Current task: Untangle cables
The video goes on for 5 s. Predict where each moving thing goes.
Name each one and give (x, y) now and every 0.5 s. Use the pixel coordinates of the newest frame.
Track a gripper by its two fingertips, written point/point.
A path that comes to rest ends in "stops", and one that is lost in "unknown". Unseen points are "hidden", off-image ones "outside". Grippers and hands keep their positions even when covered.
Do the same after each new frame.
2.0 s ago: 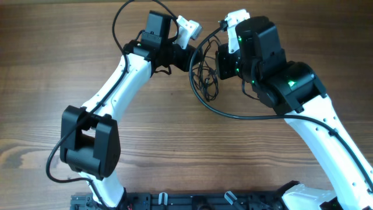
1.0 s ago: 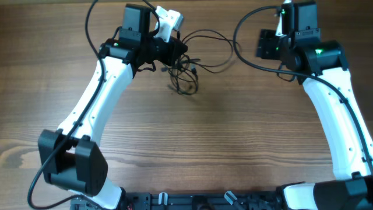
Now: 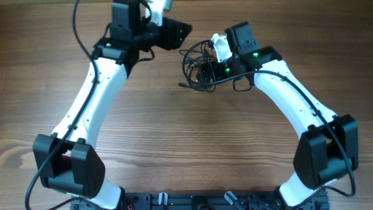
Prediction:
black cable with blue plug: (198, 71) (198, 71) (200, 71) (209, 73) (225, 73) (230, 61) (226, 58) (221, 55) (258, 67) (260, 72) (254, 73)
black cable with silver USB plug: (198, 70) (198, 70) (200, 71) (208, 78) (224, 77) (229, 64) (219, 63) (210, 62) (241, 69) stops
thin black cable with small plugs: (199, 69) (199, 69) (201, 70) (209, 73) (226, 73) (230, 61) (221, 60) (213, 59) (245, 67) stops
robot's left gripper: (176, 23)/(191, 28) (146, 32)/(164, 32) (146, 41)/(164, 41) (181, 46)/(204, 56) (199, 71)/(217, 81) (211, 72)/(219, 85) (222, 78)/(222, 79) (204, 67)/(204, 67) (181, 58)/(182, 58) (178, 57)/(184, 61) (166, 54)/(182, 62)
robot's right gripper: (198, 77)/(221, 69) (202, 69)/(216, 66) (205, 65)/(205, 65) (213, 56)/(213, 56) (231, 43)/(231, 43) (240, 28)/(240, 28) (236, 28)/(236, 27) (266, 34)/(266, 34) (310, 51)/(311, 51) (270, 47)/(292, 49) (241, 67)/(256, 66)

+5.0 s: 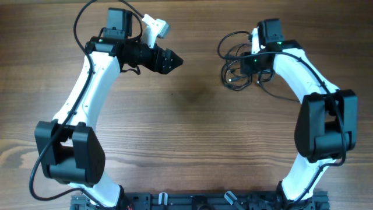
black cable with blue plug: (254, 73) (254, 73) (251, 74) (256, 71) (257, 72) (257, 71) (255, 70) (254, 91) (244, 100) (243, 102) (243, 103)
black cable with silver USB plug: (241, 69) (241, 69) (238, 68) (242, 60) (244, 62) (245, 61) (242, 58) (238, 84) (216, 97) stops
thin black cable with small plugs: (245, 67) (245, 67) (242, 66) (249, 58) (250, 59) (250, 59) (248, 57) (244, 79) (224, 94) stops
robot's left gripper: (166, 54)/(182, 62) (151, 54)/(172, 61) (151, 57)/(174, 65) (189, 63)/(209, 75) (211, 63)/(224, 77) (226, 69)/(235, 86) (230, 86)/(230, 86) (214, 86)/(214, 86) (204, 66)/(207, 70) (175, 42)/(188, 56) (174, 43)/(188, 58)
robot's right gripper: (241, 67)/(256, 66) (237, 63)/(250, 61) (243, 71)/(244, 71) (254, 47)/(255, 47) (253, 46)/(254, 46) (251, 45)/(252, 45) (249, 46)/(250, 46) (276, 47)/(294, 51) (253, 57)/(276, 59) (230, 84)/(242, 82) (229, 95)/(242, 90)

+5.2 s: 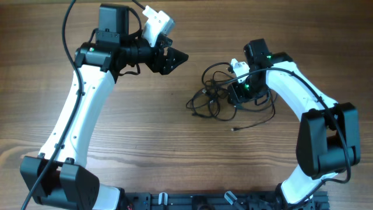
black cable with blue plug: (242, 104) (242, 104) (261, 93) (256, 61) (249, 61) (259, 98) (294, 86) (359, 107) (356, 126) (352, 126) (353, 123)
black cable with silver USB plug: (216, 97) (216, 97) (238, 80) (237, 70) (227, 75) (212, 91) stops
thin black cable with small plugs: (224, 94) (224, 94) (246, 78) (248, 70) (241, 76) (225, 98) (228, 98) stops
robot's left gripper: (173, 43)/(187, 57) (169, 48)/(184, 61) (167, 63)/(182, 73) (192, 70)/(207, 87) (192, 73)/(206, 89) (158, 61)/(176, 72) (158, 63)/(175, 74) (160, 63)/(177, 74) (161, 63)/(178, 74) (165, 63)/(181, 74) (166, 63)/(181, 74)
robot's right gripper: (229, 102)/(242, 98) (233, 97)/(233, 97) (265, 37)/(265, 37) outside (258, 9)/(258, 9) (278, 49)/(278, 49) (345, 34)/(346, 34) outside outside outside outside

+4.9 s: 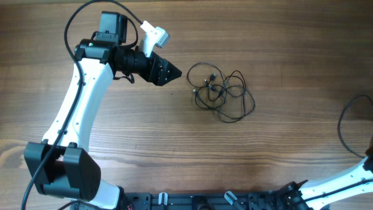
black cable with blue plug: (353, 122) (355, 128) (357, 132) stops
thin black cable with small plugs: (230, 98) (230, 98) (230, 98) (230, 98) (230, 98) (230, 98) (230, 98) (230, 98) (235, 98) stops
robot's left gripper: (166, 63)/(181, 74) (166, 63)/(181, 74) (164, 61)/(182, 74) (139, 55)/(165, 64) (130, 57)/(158, 60) (130, 59)/(158, 63) (130, 60)/(158, 63) (130, 59)/(158, 62) (130, 61)/(158, 64) (155, 68)/(179, 71) (180, 63)/(200, 73)
robot's right gripper: outside outside outside (290, 44)/(311, 53) (238, 61)/(251, 63) (229, 70)/(243, 77) (229, 72)/(242, 79) (228, 72)/(240, 78) (231, 77)/(231, 77) (276, 72)/(276, 72) (229, 53)/(230, 53)

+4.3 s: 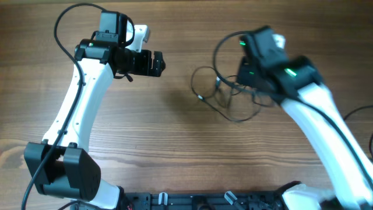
black cable with silver USB plug: (217, 89) (213, 92) (208, 94) (205, 97) (205, 96) (193, 86) (183, 79) (180, 77) stops
thin black cable with small plugs: (240, 98) (238, 99) (235, 100) (233, 100) (233, 99) (220, 85) (209, 73) (204, 75) stops
robot's left gripper: (137, 64)/(164, 66) (187, 67)/(207, 78) (186, 64)/(204, 75) (218, 72)/(231, 86) (220, 79)/(225, 83) (201, 74)/(201, 74) (193, 60)/(193, 60) (184, 40)/(185, 41) (163, 44)/(182, 48) (161, 49)/(182, 53) (161, 51)/(182, 54)
robot's right gripper: (251, 72)/(252, 72) (249, 53)/(249, 53) (225, 56)/(225, 56) (225, 56)/(225, 56) (224, 56)/(225, 55) (258, 57)/(258, 57) (244, 55)/(274, 59) (242, 51)/(271, 54) (206, 69)/(232, 69) (214, 72)/(231, 73) (221, 76)/(223, 76)

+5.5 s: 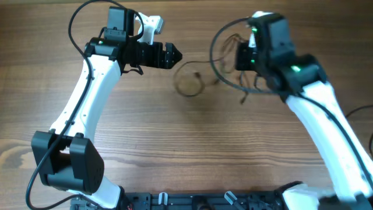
black cable with silver USB plug: (205, 71) (205, 92) (212, 105) (239, 95) (234, 104) (234, 104) (233, 102) (164, 73) (139, 67) (162, 80) (206, 98)
thin black cable with small plugs: (235, 65) (234, 80) (236, 89) (254, 83) (254, 85) (254, 85) (253, 85) (228, 67) (245, 68) (273, 84) (275, 101)
robot's left gripper: (161, 55)/(181, 57) (161, 59)/(184, 63) (144, 56)/(167, 57) (163, 61)/(183, 66) (214, 74)/(229, 86) (225, 77)/(236, 88) (230, 84)/(232, 86) (147, 53)/(147, 53) (91, 49)/(92, 49) (70, 53)/(71, 52) (89, 52)/(98, 50)
robot's right gripper: (245, 49)/(245, 49) (219, 54)/(219, 54) (317, 64)/(317, 64) (258, 44)/(258, 44) (252, 44)/(253, 44) (252, 44)/(252, 44) (252, 45)/(252, 45) (283, 53)/(283, 53) (358, 69)/(358, 69) outside (298, 54)/(298, 54)

